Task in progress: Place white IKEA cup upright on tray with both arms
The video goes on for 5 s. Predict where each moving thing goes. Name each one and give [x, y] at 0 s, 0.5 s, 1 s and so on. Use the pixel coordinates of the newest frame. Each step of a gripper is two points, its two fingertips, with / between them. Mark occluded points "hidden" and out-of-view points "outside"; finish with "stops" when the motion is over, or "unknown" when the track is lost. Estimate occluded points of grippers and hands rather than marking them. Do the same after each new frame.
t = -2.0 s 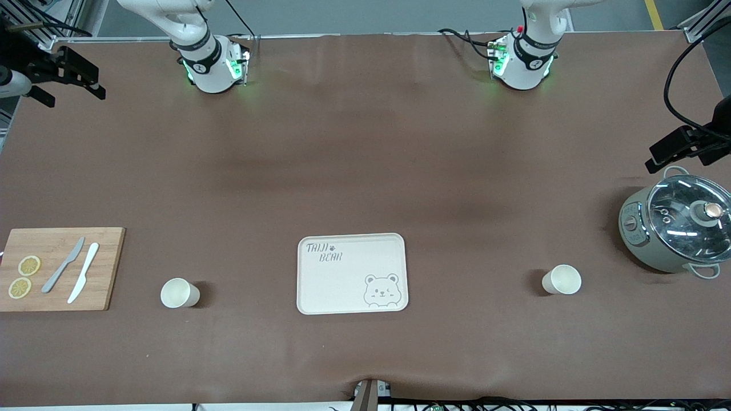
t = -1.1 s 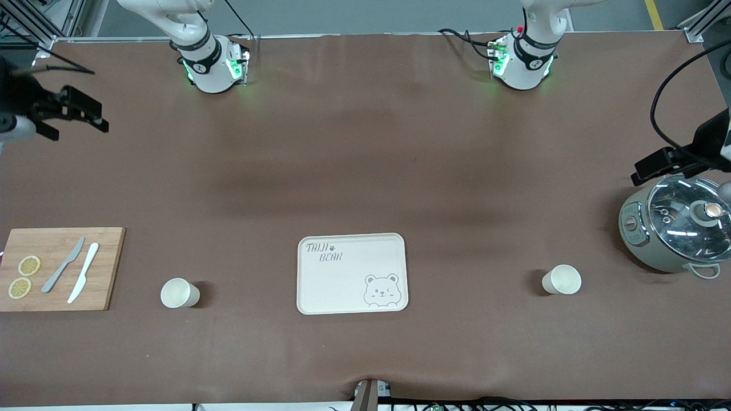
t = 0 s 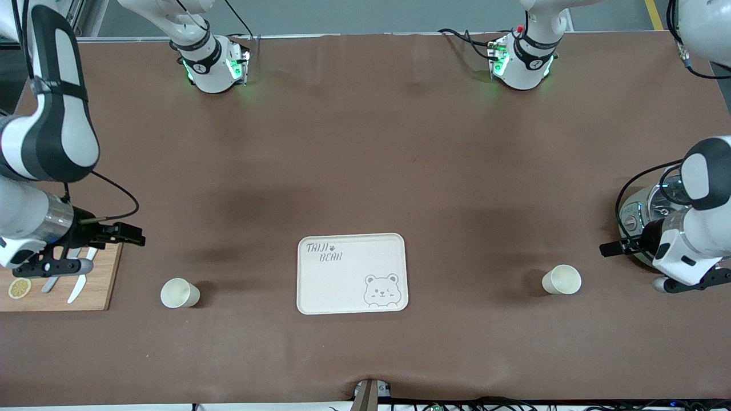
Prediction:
white cup: [179, 293] [179, 293] [179, 293] [179, 293] [179, 293] [179, 293] [179, 294] [176, 296] [181, 295] [204, 295] [260, 287]
white cup: [562, 280] [562, 280] [562, 280] [562, 280] [562, 280] [563, 276] [554, 280] [530, 283] [489, 281] [445, 274] [411, 262]
robot's left gripper: [603, 251]/[640, 244] [582, 267]/[615, 261] [573, 274]/[605, 268] [566, 277]/[597, 271] [566, 277]/[587, 272] [574, 276]/[577, 275] [561, 278]/[562, 278] [542, 280]/[543, 280] [499, 278]/[500, 277] [452, 269]/[453, 268] [419, 256]/[421, 256]
robot's right gripper: [106, 246]/[143, 242] [121, 274]/[155, 272] [134, 282]/[166, 280] [137, 293]/[169, 291] [142, 296]/[173, 294] [146, 298]/[177, 296] [156, 299]/[172, 298] [166, 299]/[167, 299] [167, 298]/[169, 298] [189, 294]/[190, 294] [249, 283]/[250, 283]

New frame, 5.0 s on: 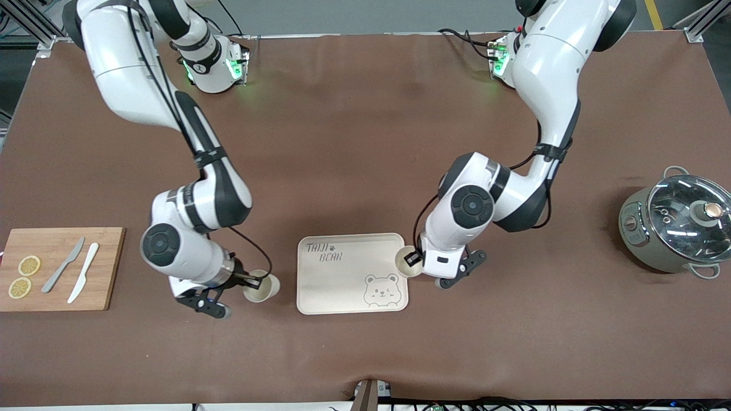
white cup: [262, 287] [289, 277] [312, 274] [314, 274] [322, 273] stops
white cup: [410, 261] [397, 253] [392, 249] stops
robot's left gripper: [419, 256]/[420, 255] [406, 249]/[407, 249] [400, 244]/[401, 244] [397, 246]/[402, 243] [391, 258]/[414, 242] [412, 268]/[440, 247] [469, 259]/[501, 238] [521, 242]/[558, 226] [583, 219]/[626, 210] [631, 200]/[681, 197] [646, 197]/[697, 194]
robot's right gripper: [251, 283]/[252, 283] [284, 272]/[285, 273] [305, 271]/[306, 272] [307, 272]/[308, 272] [314, 271]/[315, 272] [310, 270]/[319, 274] [298, 260]/[327, 272] [250, 214]/[287, 226] [156, 152]/[199, 160] [67, 127]/[113, 128] [45, 138]/[87, 136]

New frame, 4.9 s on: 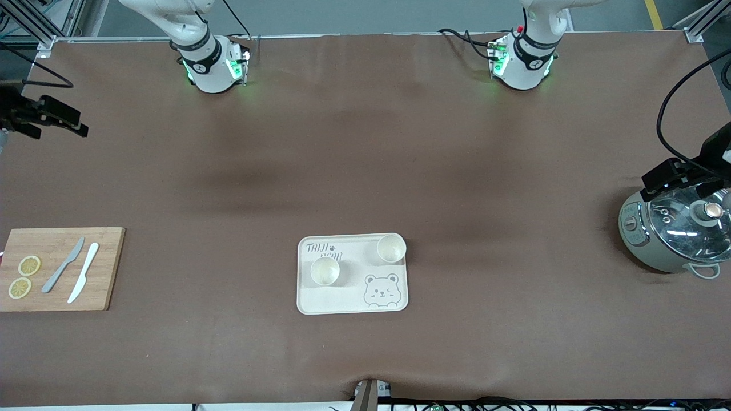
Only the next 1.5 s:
robot's left gripper: [645, 198]/[696, 194] [654, 193]/[705, 189] [661, 184]/[713, 179] [661, 180]/[713, 175]
robot's right gripper: [43, 135]/[86, 133] [35, 137]/[79, 135] [25, 140]/[71, 137] [15, 144]/[62, 142]

